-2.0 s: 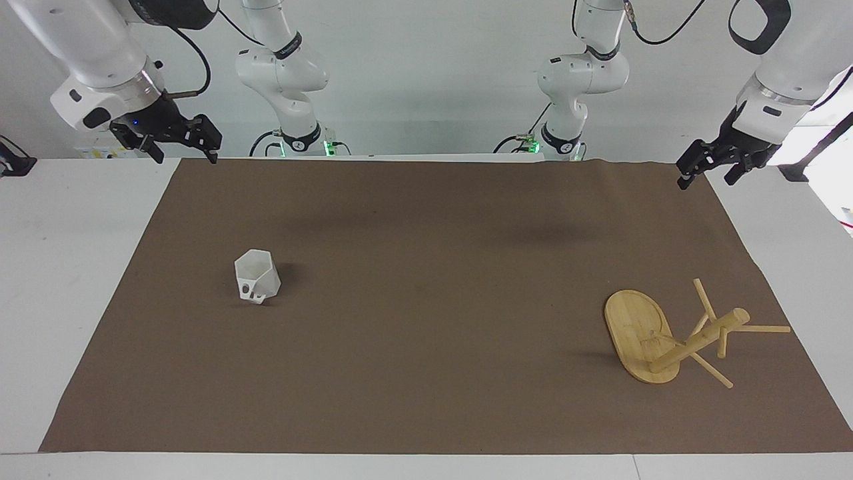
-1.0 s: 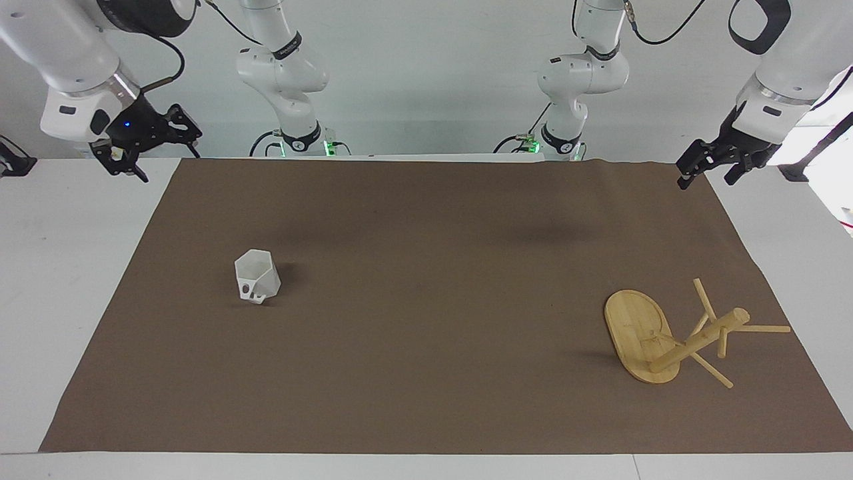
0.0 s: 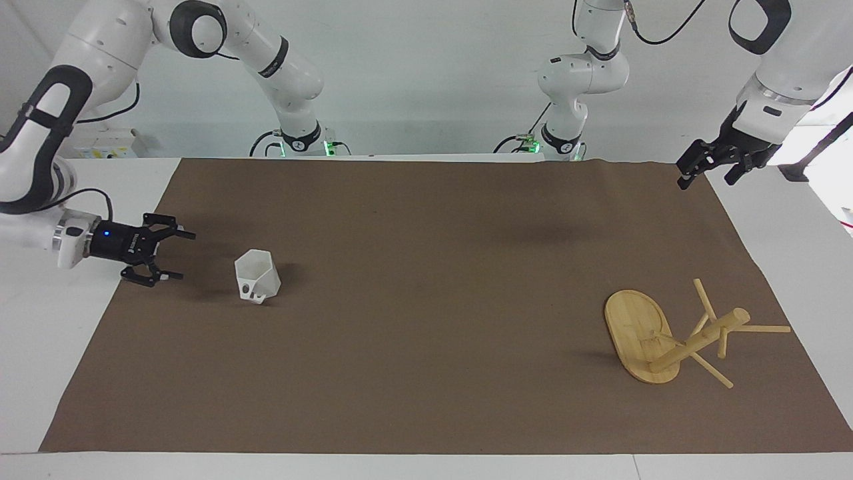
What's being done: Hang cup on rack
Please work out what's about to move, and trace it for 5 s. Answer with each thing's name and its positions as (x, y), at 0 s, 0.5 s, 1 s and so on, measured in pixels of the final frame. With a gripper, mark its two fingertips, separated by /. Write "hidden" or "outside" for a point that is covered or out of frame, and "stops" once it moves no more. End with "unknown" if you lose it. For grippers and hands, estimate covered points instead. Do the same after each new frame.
white faceted cup: (257, 276) (257, 276) (257, 276) (257, 276) (260, 274) (261, 273) (263, 271) (270, 267) (272, 267) (282, 266) (356, 276)
robot's right gripper: (181, 274)/(192, 236) (229, 281)/(238, 248) (241, 282)/(251, 250) (247, 289)/(258, 257) (256, 290)/(265, 258) (257, 290)/(266, 258) (263, 287)/(273, 256) (276, 284)/(284, 253) (283, 286)/(290, 254) (289, 283)/(295, 257) (362, 296)/(366, 267)

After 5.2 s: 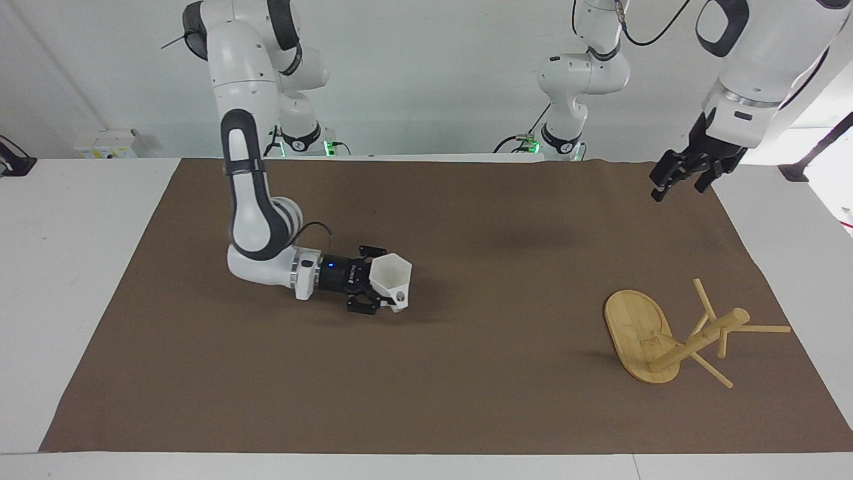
white faceted cup: (391, 281) (475, 268) (490, 257) (497, 253) (499, 252) (497, 255) (498, 259) (518, 274) (568, 297) (591, 309) (606, 318)
robot's left gripper: (660, 197)/(700, 189) (568, 216)/(600, 199) (527, 242)/(553, 218) (506, 247)/(529, 223) (506, 242)/(517, 230) (510, 240)/(511, 238) (508, 244)/(509, 243) (525, 256)/(526, 255) (586, 281)/(586, 281) (595, 290)/(596, 290) (613, 303)/(614, 302)
robot's right gripper: (402, 301)/(407, 270) (482, 288)/(489, 257) (498, 276)/(501, 247) (506, 270)/(509, 241) (507, 269)/(510, 241) (505, 272)/(509, 243) (493, 281)/(500, 246) (393, 300)/(397, 265) (277, 286)/(284, 246) (210, 243)/(237, 206) (179, 192)/(225, 172)

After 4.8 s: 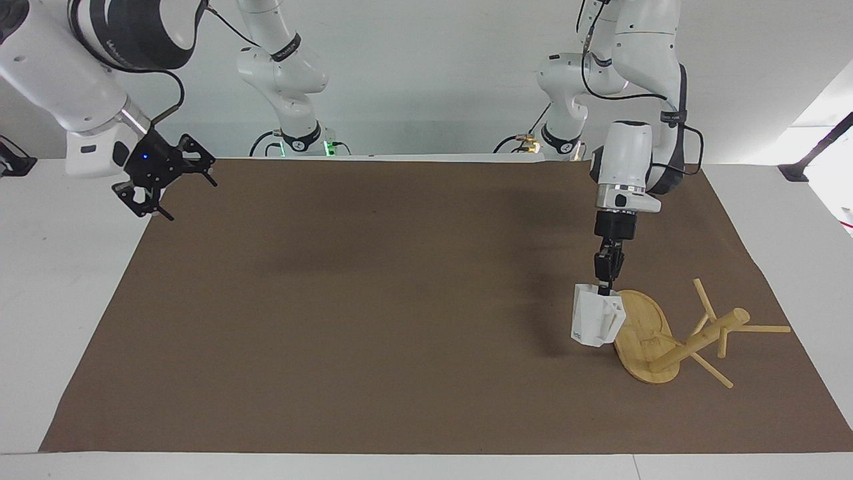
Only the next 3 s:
white faceted cup: (597, 316) (619, 322) (631, 329) (652, 337) (656, 350) stops
robot's left gripper: (606, 300)/(607, 300) (625, 305)/(625, 305) (636, 312)/(636, 312) (653, 316)/(654, 316) (659, 319)/(663, 305) (671, 287)/(683, 263) (665, 243)/(695, 225)
robot's right gripper: (171, 212)/(212, 182) (174, 169)/(223, 163) (168, 160)/(214, 159) stops

